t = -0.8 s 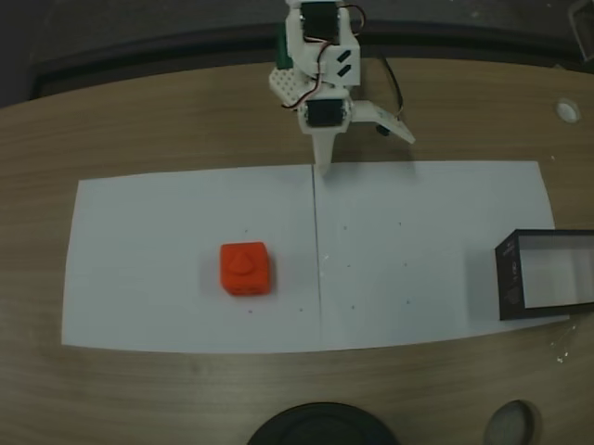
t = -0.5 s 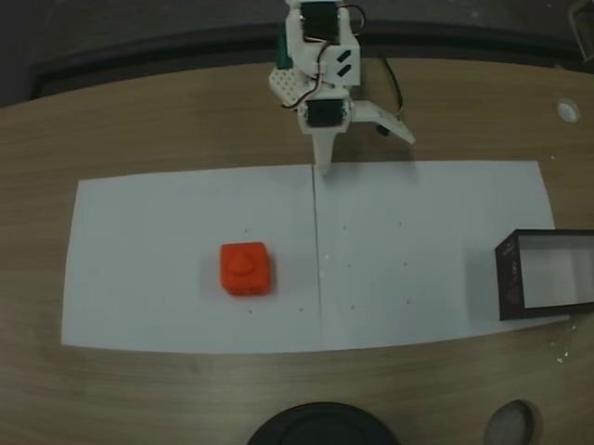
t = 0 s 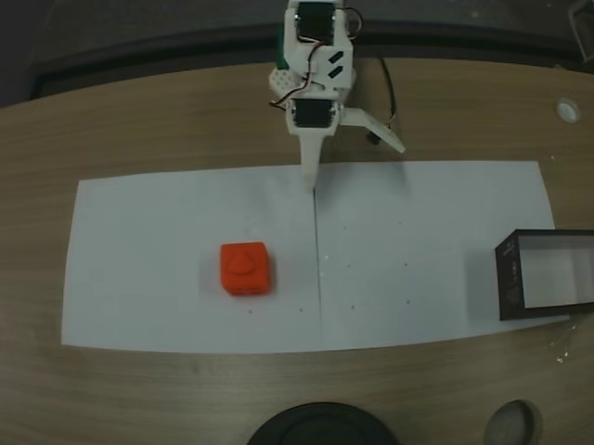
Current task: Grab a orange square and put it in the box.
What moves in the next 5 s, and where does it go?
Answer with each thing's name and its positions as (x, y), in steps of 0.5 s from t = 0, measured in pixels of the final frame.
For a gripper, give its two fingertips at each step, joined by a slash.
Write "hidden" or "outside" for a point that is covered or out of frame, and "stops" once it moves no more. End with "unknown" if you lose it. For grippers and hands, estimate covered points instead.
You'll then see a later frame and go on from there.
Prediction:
orange cube: (245, 269) (245, 269) (245, 269) (245, 269) (245, 269) (321, 282) (536, 218) (582, 222) (579, 248) (577, 265) (577, 266)
gripper: (308, 193)/(308, 189) (265, 158)/(269, 164) (268, 226)/(273, 201) (261, 276)/(267, 239) (259, 288)/(266, 252) (303, 308)/(302, 285) outside/(592, 152) outside/(592, 195) outside outside/(577, 215) (425, 9)/(425, 9)

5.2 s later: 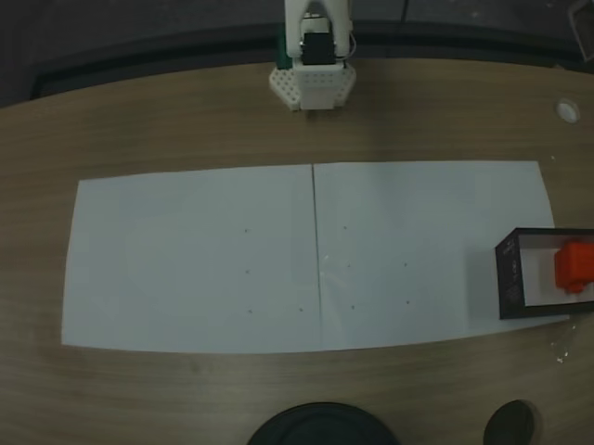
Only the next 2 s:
gripper: outside outside (283, 52)/(282, 52) (281, 186)/(281, 186) (334, 195)/(334, 195)

